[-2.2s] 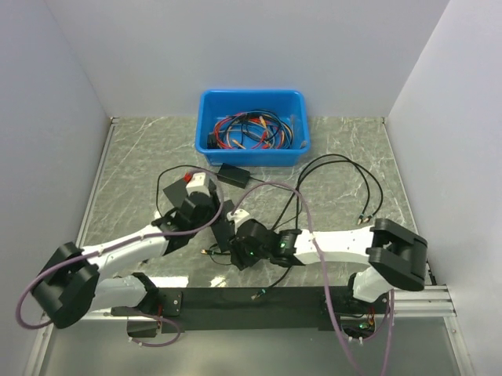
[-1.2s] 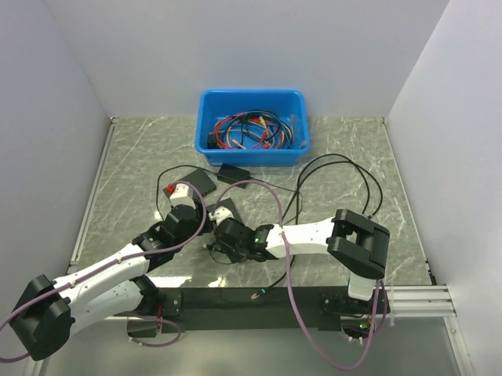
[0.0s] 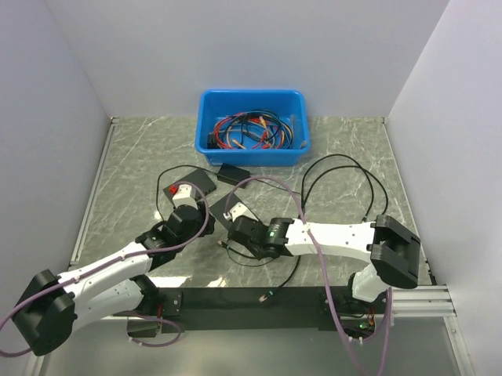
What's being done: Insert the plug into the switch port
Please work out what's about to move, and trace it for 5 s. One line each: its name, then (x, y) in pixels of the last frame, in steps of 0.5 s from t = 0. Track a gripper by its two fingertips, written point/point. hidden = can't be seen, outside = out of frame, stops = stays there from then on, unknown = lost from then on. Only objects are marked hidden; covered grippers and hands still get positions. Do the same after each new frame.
black network switch: (236, 217) (236, 217) (236, 217) (233, 221) (215, 228) (205, 229) stops
black ethernet cable: (307, 201) (307, 201) (307, 201) (304, 201) (295, 202) stops
black ethernet cable: (312, 208) (312, 208) (312, 208) (311, 209) (303, 212) (297, 215) stops
robot's left gripper: (201, 220)/(214, 218) (223, 232)/(235, 232) (213, 219)/(232, 217) (217, 216)/(233, 213) (201, 205)/(220, 202) (195, 216)/(213, 212) (192, 218)/(210, 214) (189, 216)/(207, 212) (188, 217)/(206, 213) (189, 219)/(206, 214) (189, 222)/(206, 218)
robot's right gripper: (259, 248)/(265, 241) (274, 232)/(289, 227) (253, 209)/(268, 208) (238, 220)/(249, 220) (212, 238)/(221, 238) (209, 240)/(219, 240) (224, 219)/(238, 213) (229, 257)/(239, 246) (213, 273)/(221, 262) (221, 234)/(233, 227) (227, 235)/(238, 231)

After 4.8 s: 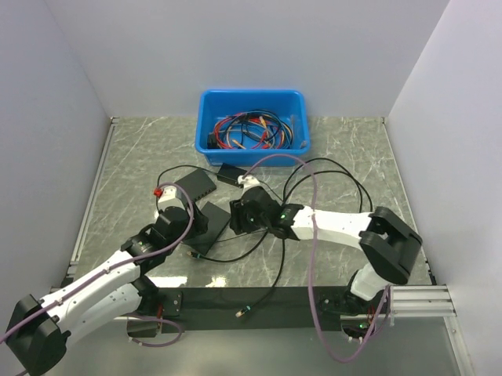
black ethernet cable: (297, 215) (296, 216) (286, 222) stops
robot's left gripper: (189, 222)/(206, 218) (190, 221)/(206, 216) (190, 220)/(206, 216) (189, 221)/(206, 217) (185, 217)/(201, 212) (170, 222)/(188, 216) (156, 223)/(176, 217) (150, 222)/(171, 217) (160, 211)/(178, 202) (156, 203)/(175, 195) (154, 204)/(174, 197)
robot's right gripper: (231, 226)/(242, 222) (220, 248)/(229, 245) (210, 269)/(218, 264) (217, 257)/(228, 249) (203, 269)/(212, 258) (189, 267)/(198, 255) (177, 269)/(186, 257) (171, 271)/(180, 259) (205, 270)/(213, 261) (204, 271)/(212, 262) (195, 272)/(203, 263)

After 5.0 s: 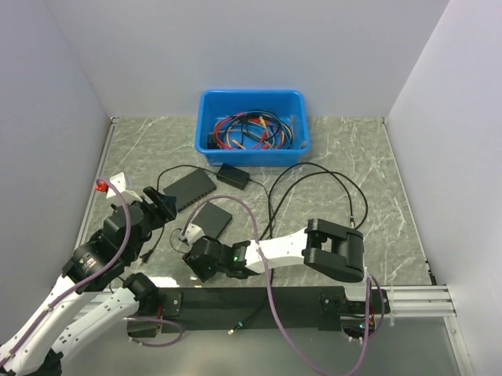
black ethernet cable: (285, 204) (285, 204) (284, 207) (285, 207) (291, 206) (308, 197) (316, 198) stops
black ethernet cable: (285, 222) (285, 222) (286, 223) (288, 223) (296, 220) (309, 211) (303, 210) (299, 211) stops
robot's left gripper: (154, 204)/(174, 197) (154, 204)/(174, 197) (155, 204)/(175, 197) (156, 204)/(177, 197) (159, 205)/(179, 198) (175, 205)/(194, 199) (189, 200)/(208, 195) (189, 202)/(206, 197) (199, 203)/(214, 200) (201, 204)/(216, 200) (204, 203)/(218, 199)
robot's right gripper: (195, 272)/(203, 263) (192, 269)/(198, 262) (194, 266)/(194, 265) (196, 273)/(197, 272) (224, 246)/(224, 245) (241, 225)/(242, 225) (241, 232)/(242, 232) (237, 231)/(238, 230) (237, 227)/(237, 227) stops

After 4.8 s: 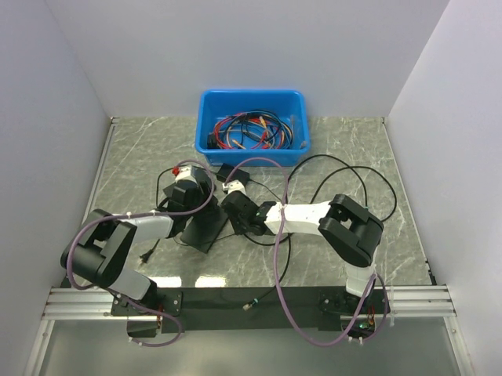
robot's left gripper: (202, 204)/(217, 200) (205, 202)/(218, 199) (206, 202)/(219, 199) (206, 201)/(220, 198) (209, 200)/(221, 198) (211, 199)/(223, 197) (212, 199)/(224, 197) (220, 197)/(231, 196) stops

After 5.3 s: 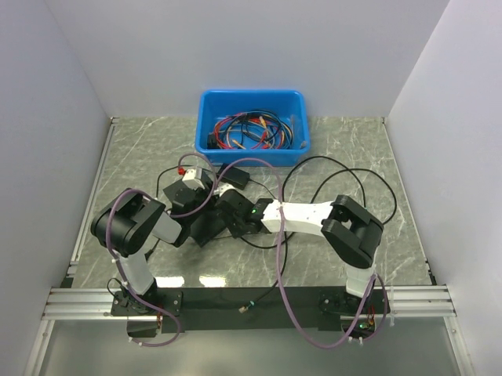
black network switch: (206, 220) (203, 213) (203, 213) (203, 213) (203, 213) (202, 213) (206, 214) (253, 217) (279, 212) stops
black ethernet cable: (315, 201) (312, 200) (312, 201) (312, 201) (312, 201) (312, 201) (316, 202) (343, 211) (352, 212) stops
black ethernet cable: (296, 213) (293, 209) (293, 210) (293, 211) (293, 211) (293, 211) (293, 211) (300, 209) (319, 204) stops
robot's left gripper: (221, 196)/(232, 195) (226, 196)/(236, 194) (231, 203)/(240, 200) (210, 190)/(223, 185) (155, 205)/(169, 193) (139, 204)/(153, 191) (139, 205)/(153, 191) (140, 204)/(154, 192) (153, 202)/(169, 192) (217, 235)/(231, 237) (263, 271)/(279, 282)
robot's right gripper: (233, 230)/(233, 229) (224, 218)/(225, 218) (227, 218)/(236, 213) (223, 197)/(234, 190) (167, 196)/(178, 189) (164, 214)/(174, 209) (170, 215)/(180, 210) (226, 203)/(236, 201) (252, 190)/(263, 189) (287, 180)/(301, 181) (296, 183)/(310, 184)

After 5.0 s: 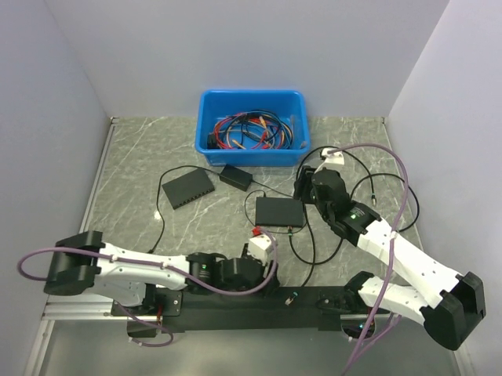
black ethernet cable: (318, 203) (318, 203) (319, 203) (321, 203) (315, 199) (306, 195) (300, 195) (292, 196) stops
robot's left gripper: (263, 271)/(279, 282) (279, 278)/(293, 293) (286, 289)/(297, 304) (287, 297)/(289, 300) (266, 267)/(268, 269) (244, 255)/(246, 257) (231, 257)/(233, 258) (225, 258)/(226, 260) stops
robot's right gripper: (296, 183)/(310, 184) (298, 186)/(313, 187) (299, 187)/(313, 189) (300, 188)/(315, 190) (279, 191)/(290, 186) (261, 206)/(264, 195) (251, 220)/(250, 207) (228, 243)/(225, 229) (229, 258)/(226, 248) (226, 261)/(225, 258) (228, 261)/(226, 258)

